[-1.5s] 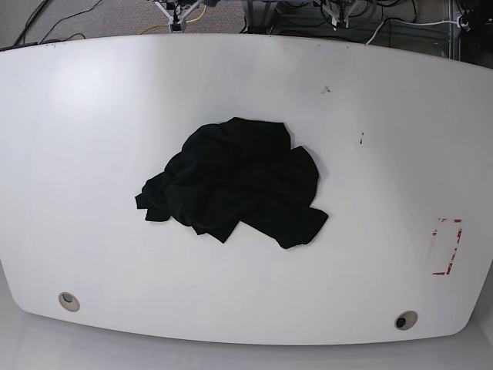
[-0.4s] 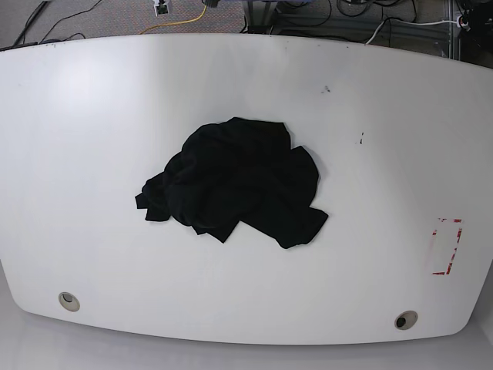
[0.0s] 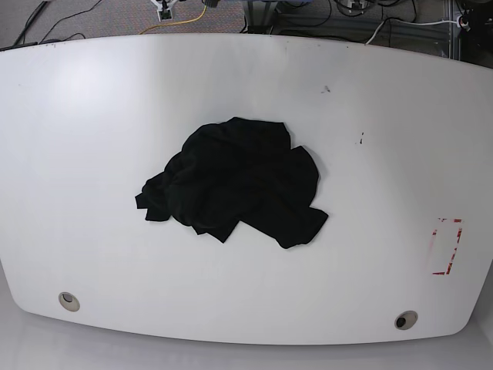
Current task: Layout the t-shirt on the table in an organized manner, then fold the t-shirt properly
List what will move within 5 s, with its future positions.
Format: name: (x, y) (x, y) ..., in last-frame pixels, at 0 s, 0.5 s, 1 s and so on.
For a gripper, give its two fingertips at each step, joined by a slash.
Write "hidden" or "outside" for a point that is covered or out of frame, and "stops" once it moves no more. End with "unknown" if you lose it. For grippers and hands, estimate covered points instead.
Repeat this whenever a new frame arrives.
robot's left gripper: outside (355, 2)/(341, 1) (353, 31)/(339, 30) (355, 24)/(342, 23) (357, 17)/(343, 16) (362, 11)/(347, 10) (365, 7)/(349, 6) outside (381, 3)/(363, 0) (391, 11)/(372, 8) (402, 34)/(383, 31)
robot's right gripper: (182, 1)/(177, 1) (184, 12)/(179, 12) (188, 34)/(183, 34) (186, 25)/(181, 25) (185, 12)/(183, 12) (185, 8)/(183, 8) (175, 2)/(172, 2) outside outside (148, 4)/(145, 5) (141, 36)/(138, 36)

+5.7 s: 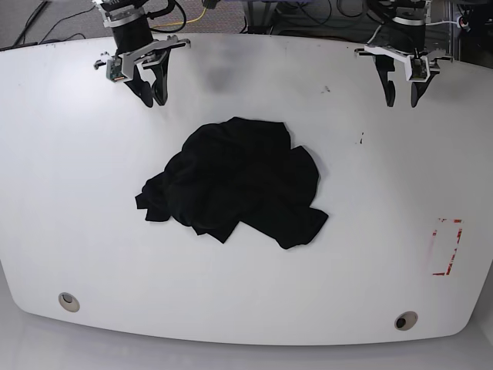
black t-shirt: (237, 179) (237, 179) (237, 179) (237, 179) (237, 179) (236, 179) (231, 180) (225, 180) (224, 181) stops
robot's left gripper: (411, 111)/(391, 110) (411, 149)/(375, 146) (399, 157)/(363, 155) (399, 157)/(362, 155) (397, 154)/(361, 152) (396, 154)/(361, 152) (396, 157)/(361, 155) (395, 158)/(359, 155) stops
robot's right gripper: (162, 108)/(150, 110) (178, 156)/(146, 161) (196, 199)/(163, 206) (209, 198)/(177, 208) (221, 207)/(189, 219) (205, 211)/(174, 223) (186, 207)/(155, 216) (184, 208)/(152, 216) (171, 205)/(146, 210) (170, 203)/(155, 206) (172, 217)/(171, 217)

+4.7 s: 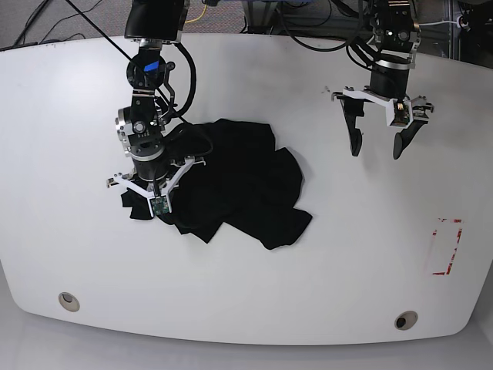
black t-shirt: (223, 181) (221, 184) (222, 185) (224, 184) (225, 184) (226, 183) (228, 183) (233, 187) (248, 211) (249, 253) (247, 299)
robot's left gripper: (395, 158)/(359, 155) (394, 178)/(358, 176) (366, 225)/(333, 222) (347, 220)/(318, 219) (335, 221)/(307, 220) (312, 222)/(285, 218) (298, 219)/(294, 219) (307, 220)/(306, 220) (367, 265)/(366, 265) (387, 304)/(386, 304) (419, 367)/(418, 367)
robot's right gripper: (163, 207)/(161, 207) (183, 224)/(181, 225) (205, 221)/(204, 222) (214, 218)/(212, 219) (214, 219)/(212, 219) (228, 217)/(226, 218) (231, 217)/(230, 217) (225, 221)/(224, 222) (207, 253)/(206, 254) (191, 303)/(189, 304) (175, 362)/(173, 363)

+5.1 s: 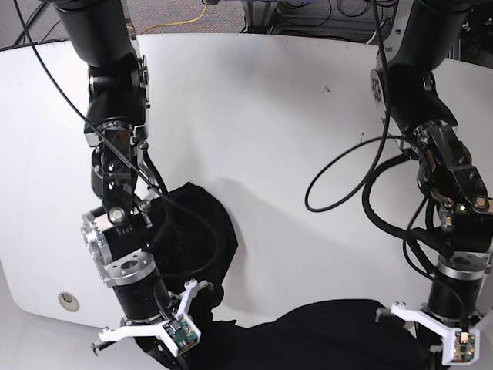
black t-shirt: (246, 308) (258, 320) (291, 263) (287, 222) (312, 204) (338, 186) (353, 175) stops
robot's left gripper: outside outside (445, 330)/(443, 330) (464, 228)/(462, 228) (488, 173)/(487, 173) outside (491, 140)/(490, 139) outside/(481, 138) stops
robot's right gripper: outside outside (209, 279)/(208, 280) (232, 210)/(232, 211) (252, 166)/(232, 180) (212, 169)/(179, 182) (233, 179)/(202, 187) (224, 162)/(195, 166) (229, 142)/(203, 144) (241, 149)/(216, 150) (260, 143)/(236, 147)

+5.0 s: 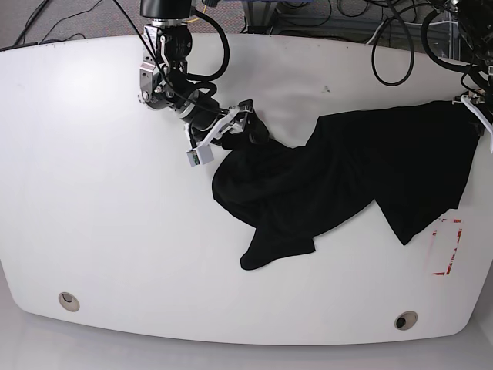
black t-shirt: (353, 173) (353, 172) (353, 172) (353, 172) (353, 171) (353, 171) (353, 170) (354, 168) (355, 167) (357, 164) (357, 163)
robot's left gripper: outside/(482, 138) outside/(482, 138) outside/(482, 138) outside/(486, 138) outside outside/(488, 124) outside/(480, 108) outside/(481, 99) (488, 103)/(474, 103) outside/(476, 99) outside
robot's right gripper: (260, 143)/(236, 147) (249, 142)/(243, 143) (248, 144)/(246, 144) (245, 142)/(243, 142) (241, 142)/(239, 142) stops

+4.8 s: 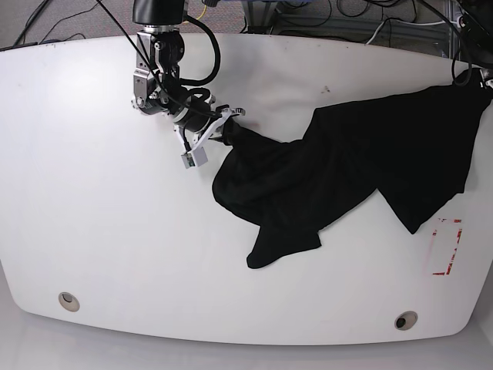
robot's left gripper: outside/(484, 98) outside outside/(491, 87) outside/(477, 84) outside/(473, 86) outside/(484, 82) outside/(477, 88) outside/(475, 83) outside/(473, 83) (488, 89)/(473, 88) (482, 92)/(481, 92)

